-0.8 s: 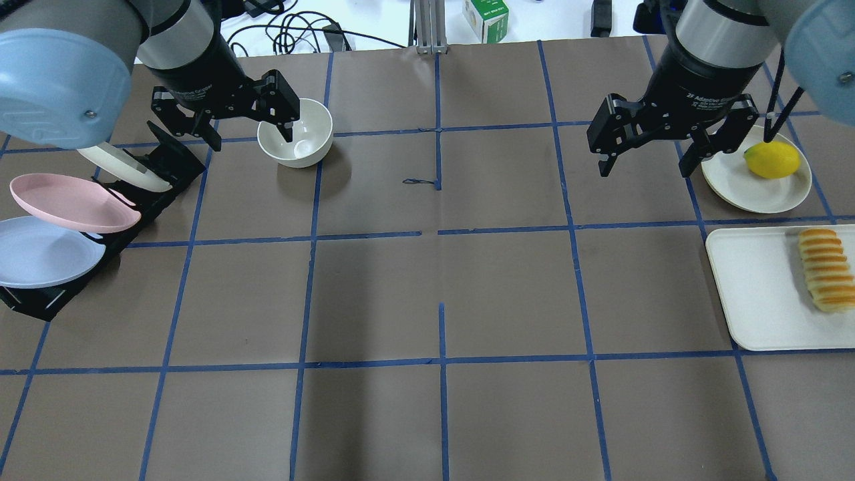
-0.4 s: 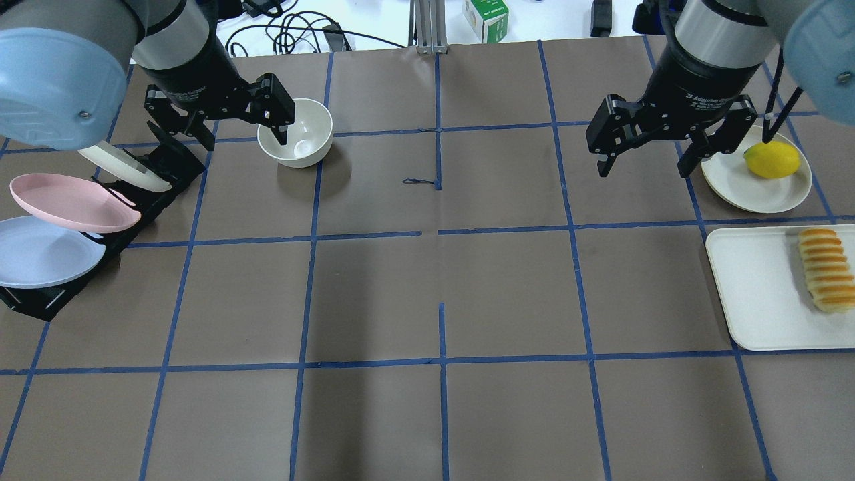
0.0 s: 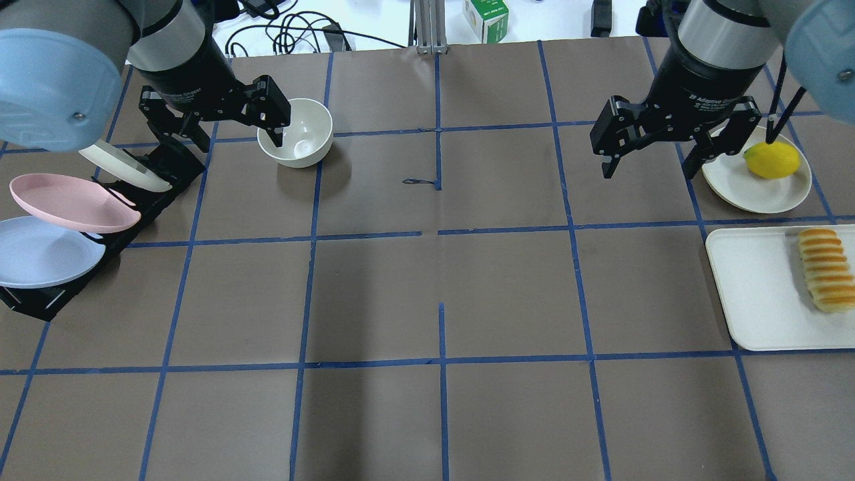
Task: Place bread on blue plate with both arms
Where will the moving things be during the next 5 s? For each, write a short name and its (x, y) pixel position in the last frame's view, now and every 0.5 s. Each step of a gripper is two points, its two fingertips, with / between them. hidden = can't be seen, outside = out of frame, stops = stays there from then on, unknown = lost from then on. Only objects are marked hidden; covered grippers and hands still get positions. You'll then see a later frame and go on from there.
blue plate: (37, 253) (37, 253) (37, 253) (37, 253) (37, 253) (37, 253) (33, 254) (25, 255) (11, 257) (26, 255) (97, 229)
robot's left gripper: (206, 145)/(273, 139) (102, 143)/(173, 129) outside/(31, 152) outside outside outside outside outside outside outside (20, 264)/(20, 264)
robot's right gripper: (607, 174)/(681, 175) (666, 154)/(739, 160) (763, 157)/(835, 166) (807, 186)/outside (825, 220)/outside (821, 236)/outside (812, 243)/outside (805, 248)/outside (799, 254)/(854, 268) (808, 262)/(836, 269) (833, 259)/(843, 261)

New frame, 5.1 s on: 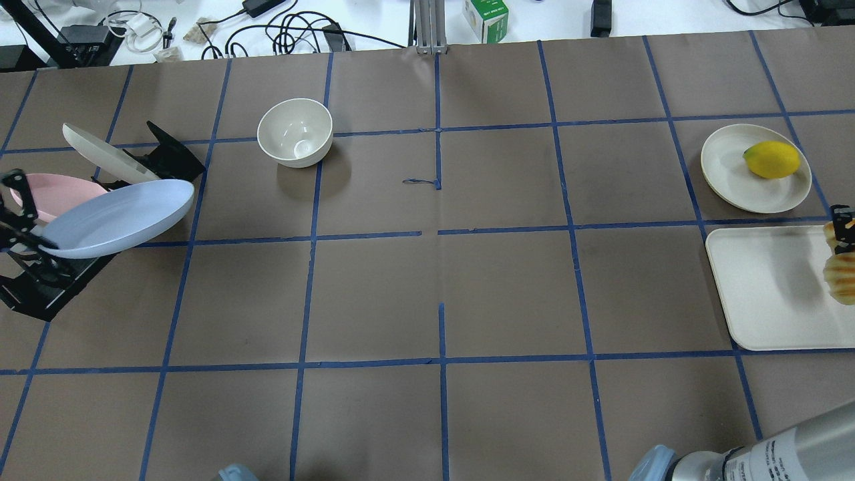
blue plate: (116, 219) (261, 164) (370, 169) (420, 207) (434, 226) stops
ridged golden bread: (844, 262) (843, 242) (811, 211) (737, 188) (626, 189) (531, 208) (461, 220) (435, 227) (433, 233) (423, 231) (421, 227)
robot's left gripper: (45, 253)/(45, 253) (211, 189)/(211, 189) (343, 200)/(343, 200) (389, 244)/(389, 244) (400, 259)/(400, 259) (361, 234)/(391, 200) (276, 178)/(327, 145) (215, 177)/(285, 160) (211, 141)/(274, 142) (190, 145)/(255, 149) (185, 161)/(253, 159)
robot's right gripper: (838, 256)/(847, 258) (841, 235)/(851, 237) (805, 200)/(812, 201) (727, 175)/(735, 175) (620, 174)/(628, 174) (519, 189)/(526, 190) (459, 202)/(465, 204) (429, 210)/(434, 211) (429, 217)/(435, 218) (413, 220)/(441, 223) (427, 202)/(476, 205)

